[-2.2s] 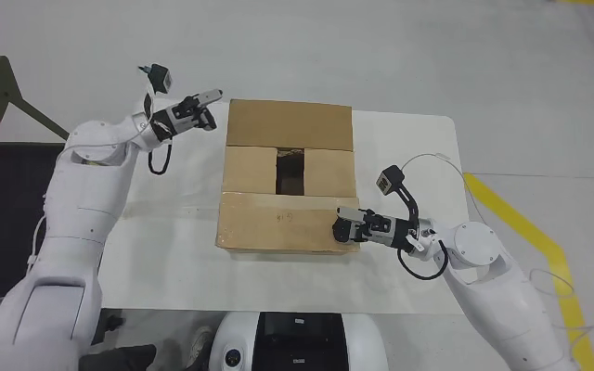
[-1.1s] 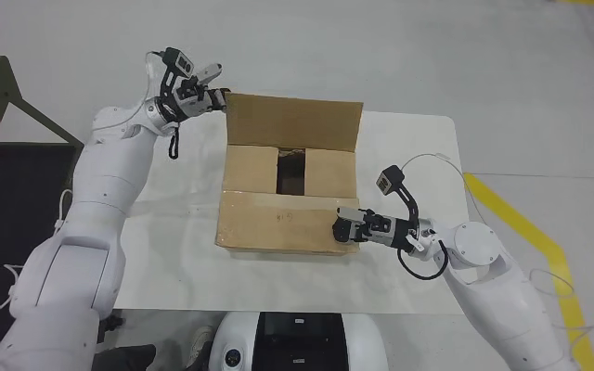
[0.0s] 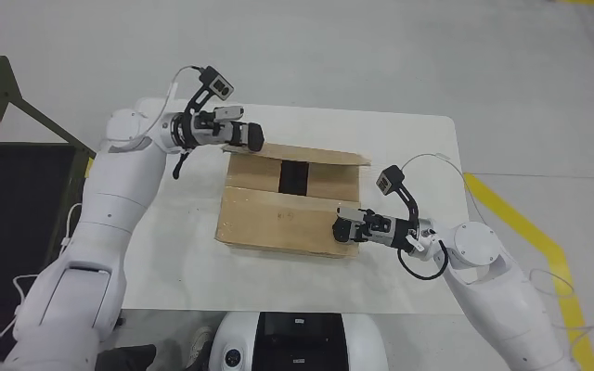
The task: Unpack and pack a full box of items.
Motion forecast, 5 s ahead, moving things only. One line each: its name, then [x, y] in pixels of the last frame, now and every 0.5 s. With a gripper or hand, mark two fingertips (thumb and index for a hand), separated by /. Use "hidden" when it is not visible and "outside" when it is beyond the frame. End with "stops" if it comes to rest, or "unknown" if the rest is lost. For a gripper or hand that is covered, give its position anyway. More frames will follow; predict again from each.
robot's left gripper: [267, 138]/[238, 110] [271, 163]/[252, 136] [265, 167]/[249, 140] [248, 153]/[220, 125] [231, 144]/[202, 117] [223, 139]/[195, 114] [199, 150]/[177, 133] [194, 156]/[180, 142] [193, 158]/[177, 145] [177, 212]/[151, 206] [190, 217]/[166, 203]
robot's right gripper: [339, 210]/[334, 227] [339, 209]/[332, 226] [349, 179]/[339, 201] [352, 165]/[348, 192] [352, 171]/[353, 197] stops

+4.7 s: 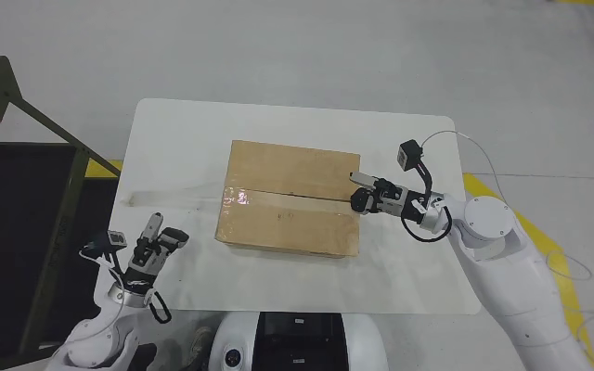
clear tape strip: [175, 199] [175, 199] [175, 198] [175, 194] [176, 191] [179, 184] [192, 178] [214, 184] [230, 191] [242, 195] [251, 197]
robot's left gripper: [182, 225]/[157, 216] [196, 207]/[174, 191] [196, 200]/[174, 181] [190, 191]/[180, 181] [184, 186]/[183, 184] [175, 173]/[175, 172] [199, 155]/[199, 155] [242, 174]/[242, 174] [269, 183]/[270, 183] [284, 188]/[284, 188] [282, 184]/[305, 190]

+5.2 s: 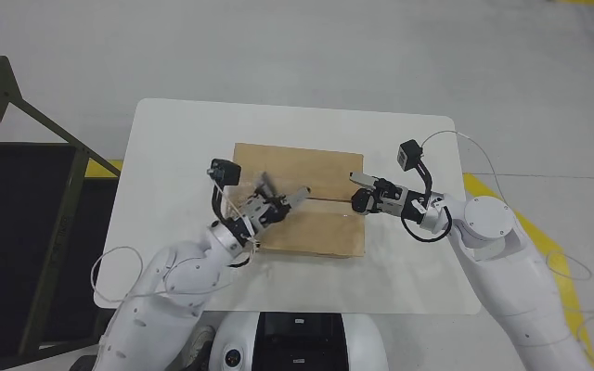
clear tape strip: [254, 197] [273, 199] [287, 200] [293, 202] stops
robot's left gripper: [275, 178]/[309, 192] [304, 180]/[339, 211] [238, 163]/[267, 186] [163, 161]/[180, 165] [130, 158]/[147, 154] [95, 143]/[105, 133] stops
robot's right gripper: [351, 173]/[353, 199] [351, 173]/[353, 199] [351, 173]/[353, 199] [351, 173]/[353, 199] [351, 173]/[353, 199] [351, 173]/[353, 199] [351, 173]/[353, 199] [362, 174]/[363, 191] [366, 189]/[370, 191] [373, 193]/[375, 181] [371, 195]/[383, 172]

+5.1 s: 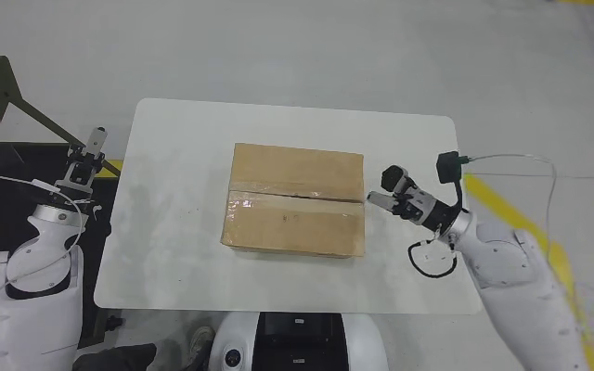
brown cardboard box: [295, 200] [295, 200] [295, 200] [295, 200] [295, 200] [297, 201] [300, 201] [309, 203] [313, 204] stops
clear tape strip: [296, 198] [296, 199] [296, 199] [296, 199] [296, 199] [299, 197] [303, 194] [310, 197] [313, 198] [317, 200] [318, 204]
robot's right gripper: [368, 198]/[384, 172] [354, 213]/[372, 183] [353, 210]/[371, 184] [362, 193]/[364, 191] [363, 193]/[363, 192] [366, 191]/[366, 191] [375, 193]/[375, 193] [380, 194]/[380, 194] [380, 193]/[380, 193] [386, 195]/[387, 195] [384, 200]/[385, 200]

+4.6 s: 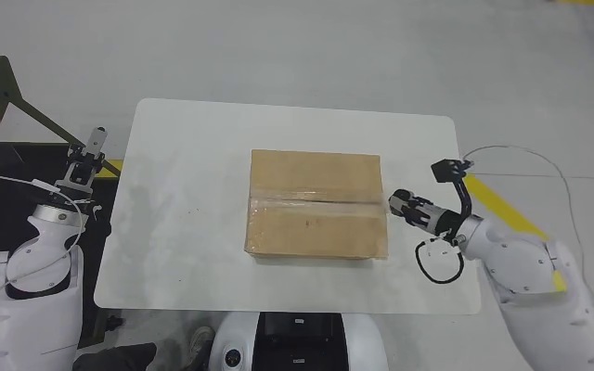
robot's right gripper: [388, 198]/[388, 198] [384, 200]/[385, 200] [389, 191]/[407, 190] [368, 207]/[368, 207] [319, 214]/[319, 214] [300, 209]/[300, 209] [299, 210]/[299, 210] [254, 214]/[254, 214] [236, 200]/[237, 201] [253, 195]/[254, 195] [276, 195]/[277, 196]

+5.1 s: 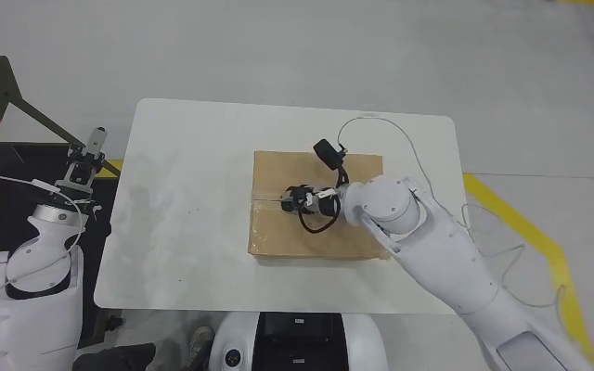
brown cardboard box: [319, 206] [319, 206] [319, 206] [325, 207] [327, 207] [327, 207] [319, 207] [310, 208] [301, 209] stops
clear tape strip: [319, 208] [319, 208] [319, 208] [325, 209] [327, 209] [327, 210] [319, 210] [310, 211] [301, 211] stops
robot's right gripper: [280, 196]/[281, 196] [306, 198]/[306, 198] [330, 195]/[330, 195] [355, 194]/[355, 194] [374, 191]/[375, 192] [396, 190]/[396, 190] [394, 192]/[394, 192] [368, 194]/[368, 194] [398, 168]/[398, 168] [438, 142]/[438, 142] [441, 132]/[439, 150]

